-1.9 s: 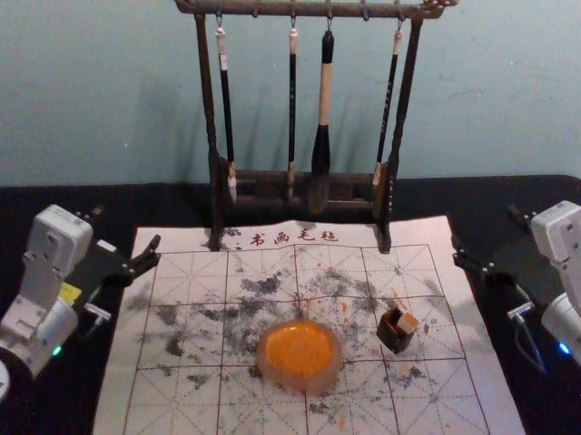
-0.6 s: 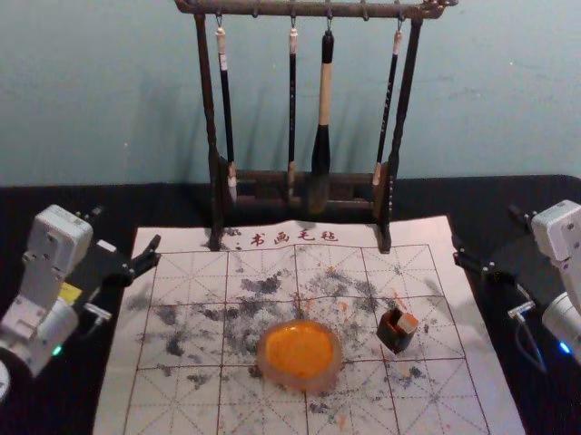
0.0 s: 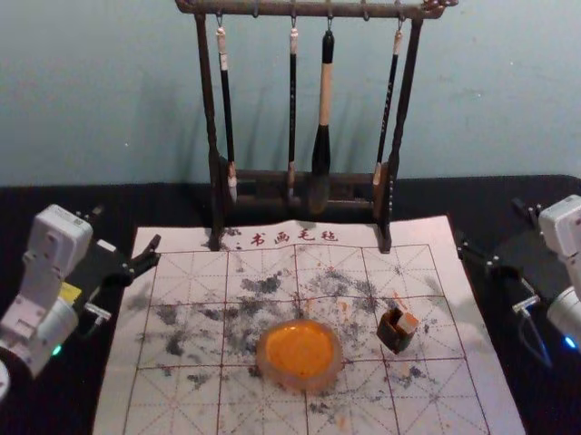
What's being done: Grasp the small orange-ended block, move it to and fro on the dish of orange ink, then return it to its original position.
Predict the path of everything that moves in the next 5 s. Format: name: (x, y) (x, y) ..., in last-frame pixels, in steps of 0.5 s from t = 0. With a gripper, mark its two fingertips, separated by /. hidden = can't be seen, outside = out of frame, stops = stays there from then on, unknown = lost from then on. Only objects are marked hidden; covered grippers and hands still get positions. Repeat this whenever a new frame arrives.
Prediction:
robot's right gripper: (461, 230)/(514, 200) (465, 251)/(517, 216) (440, 307)/(482, 262) (417, 332)/(455, 286) (405, 336)/(441, 291) (401, 339)/(437, 295) (396, 339)/(431, 295) (396, 337)/(431, 294) (396, 338)/(431, 294) (400, 329)/(424, 300) (411, 320)/(418, 311)

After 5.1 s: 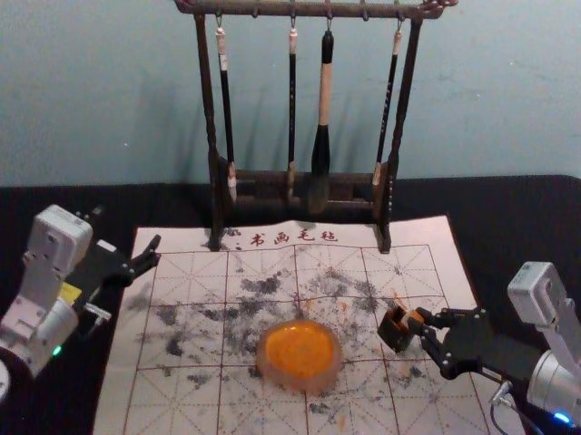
small orange-ended block: (408, 323) (408, 323) (409, 322) (412, 315) (415, 294) (397, 287) (361, 313) (336, 335) (323, 345) (312, 352) (302, 353)
robot's right gripper: (413, 319)/(418, 313) (414, 318)/(417, 314) (415, 317)/(419, 313) (417, 311)/(421, 306) (428, 290)/(432, 285) (409, 277)/(413, 272) (368, 307)/(371, 301) (341, 330)/(344, 323) (321, 333)/(323, 327) (313, 342)/(315, 335) (301, 348)/(303, 341)

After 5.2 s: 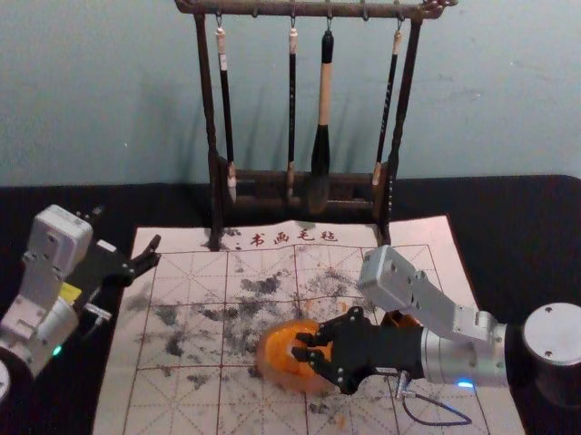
small orange-ended block: (298, 353) (298, 341) (312, 338) (323, 336) (316, 334) (309, 333) (305, 333) (308, 341) (311, 349) (309, 343) (307, 332)
robot's right gripper: (296, 347)/(298, 341) (296, 331)/(298, 324) (310, 320)/(312, 314) (324, 334)/(326, 327) (312, 350)/(314, 344) (303, 341)/(305, 335) (308, 322)/(310, 315) (324, 326)/(326, 320) (312, 342)/(313, 336) (300, 347)/(301, 340) (304, 326)/(306, 320)

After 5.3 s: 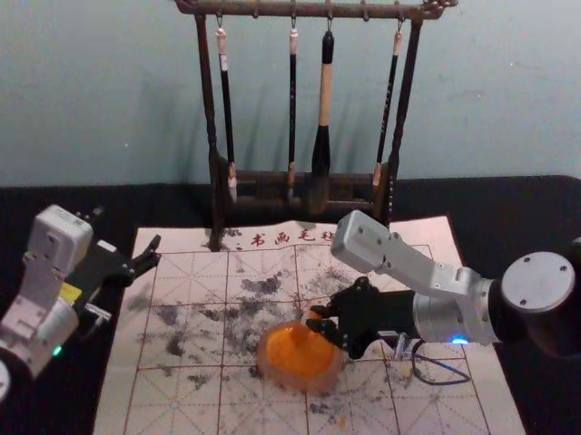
small orange-ended block: (305, 326) (311, 338) (317, 350) (310, 352) (316, 339) (325, 328) (354, 315) (383, 303) (408, 295) (417, 304) (413, 311)
robot's right gripper: (313, 320)/(314, 314) (327, 324)/(329, 318) (321, 344)/(323, 337) (311, 345)/(312, 338) (317, 332)/(319, 326) (325, 322)/(327, 316) (356, 295)/(359, 289) (401, 276)/(405, 270) (417, 287)/(420, 282) (424, 297)/(427, 291) (418, 304)/(421, 298)

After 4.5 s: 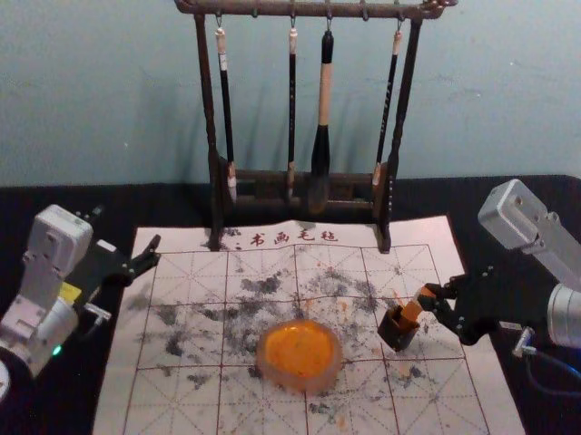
small orange-ended block: (417, 304) (413, 311) (409, 317) (405, 324) (403, 323) stops
robot's right gripper: (424, 297)/(427, 291) (418, 304)/(421, 298) (412, 312)/(415, 307) (406, 319)/(409, 314) (404, 318)/(407, 313) (405, 318)/(407, 312) (397, 326)/(409, 304) (391, 338)/(415, 293) (387, 311)/(419, 262) (423, 243)/(473, 205) (452, 270)/(504, 236)

